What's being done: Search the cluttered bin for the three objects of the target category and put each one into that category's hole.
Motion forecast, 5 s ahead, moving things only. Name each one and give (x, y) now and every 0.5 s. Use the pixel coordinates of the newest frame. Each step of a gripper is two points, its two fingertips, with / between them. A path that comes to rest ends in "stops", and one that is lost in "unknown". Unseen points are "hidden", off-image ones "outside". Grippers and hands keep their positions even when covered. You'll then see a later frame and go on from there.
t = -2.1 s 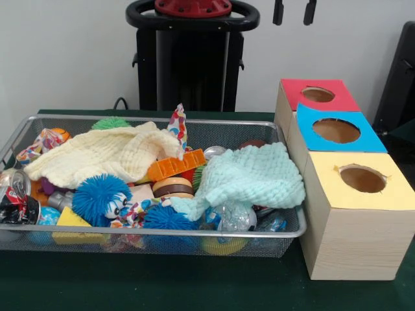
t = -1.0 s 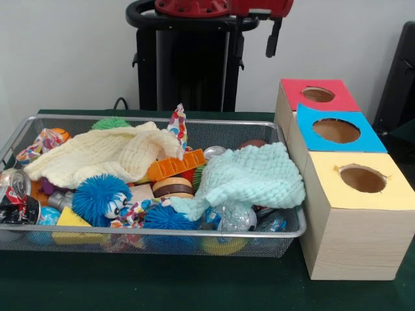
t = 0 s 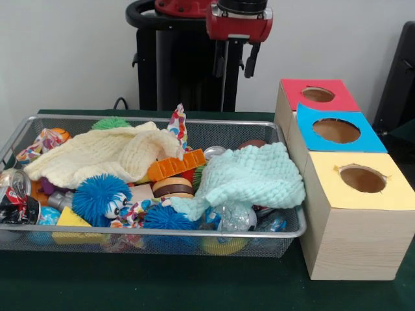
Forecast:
gripper: (241, 75)/(219, 75) (223, 83)/(201, 82) (206, 91)/(184, 90) (203, 104)/(181, 103) (202, 115)/(180, 115) (198, 116)/(176, 115) (195, 118)/(173, 117) (187, 124)/(165, 123) (180, 127)/(158, 126) (178, 129)/(156, 128) (177, 131)/(154, 130)

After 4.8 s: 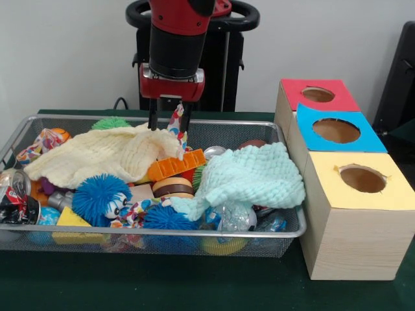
gripper: (177, 130)/(155, 129) (178, 132)/(155, 131) (186, 134)/(164, 134) (195, 135)/(173, 135) (197, 135)/(175, 135) (199, 134)/(177, 135) (198, 127)/(177, 128) (195, 114)/(174, 114) (189, 119)/(169, 119) (180, 125)/(180, 125) (181, 123)/(173, 123)

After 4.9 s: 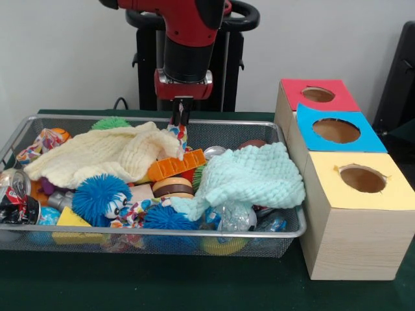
gripper: (179, 124)/(178, 124) (183, 121)/(163, 121) (179, 120)/(159, 120) (185, 128)/(166, 129) (189, 132)/(175, 133) (182, 133)/(182, 133) (180, 131)/(180, 131) (175, 126)/(175, 126) (184, 126)/(164, 126) (189, 128)/(170, 128) (197, 127)/(179, 128)

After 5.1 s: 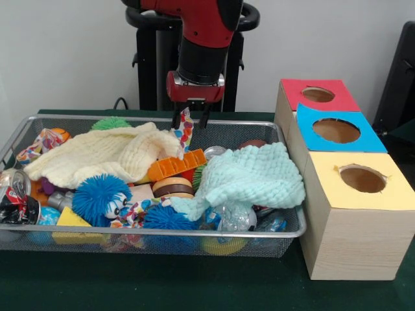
polka-dot crumpled paper: (183, 136) (183, 136) (183, 137) (182, 139) (178, 142) (177, 138) (177, 121) (172, 105) (188, 104) (202, 103) (219, 102)
gripper: (197, 127)/(178, 128) (197, 128)/(178, 128) (196, 130)/(178, 130) (193, 136)/(175, 136) (190, 143)/(173, 142) (177, 139)/(177, 139) (179, 115)/(179, 115) (175, 91)/(175, 91) (182, 82)/(182, 82) (202, 83)/(202, 83) (216, 81)/(216, 81)

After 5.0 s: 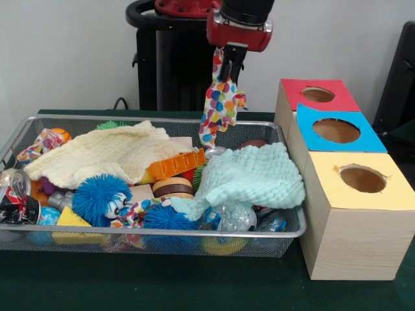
polka-dot crumpled paper: (221, 102) (263, 104) (280, 109) (280, 108) (285, 104) (293, 98) (303, 92) (313, 90) (313, 92) (318, 99) (330, 99)
gripper: (225, 80)/(225, 80) (266, 82)/(266, 82) (284, 87)/(284, 87) (281, 86)/(281, 86) (285, 83)/(285, 83) (295, 75)/(295, 75) (306, 68)/(306, 68) (316, 67)/(316, 67) (317, 70)/(317, 70) (320, 78)/(320, 78) (335, 78)/(335, 78)

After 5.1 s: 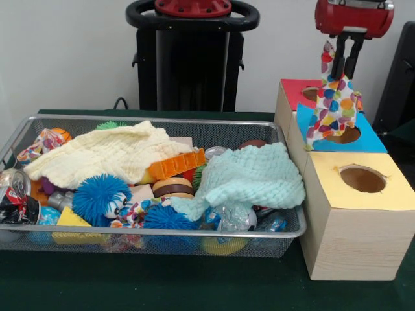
polka-dot crumpled paper: (333, 99) (351, 103) (355, 113) (354, 118) (353, 119) (354, 117) (368, 112) (385, 109) (388, 108) (379, 111) (372, 115)
gripper: (340, 78)/(340, 78) (352, 77)/(352, 77) (356, 88)/(356, 88) (354, 96)/(354, 96) (353, 96)/(353, 96) (354, 93)/(354, 93) (373, 87)/(373, 87) (390, 82)/(390, 82) (387, 82)/(387, 82) (378, 85)/(378, 85) (373, 90)/(373, 90)

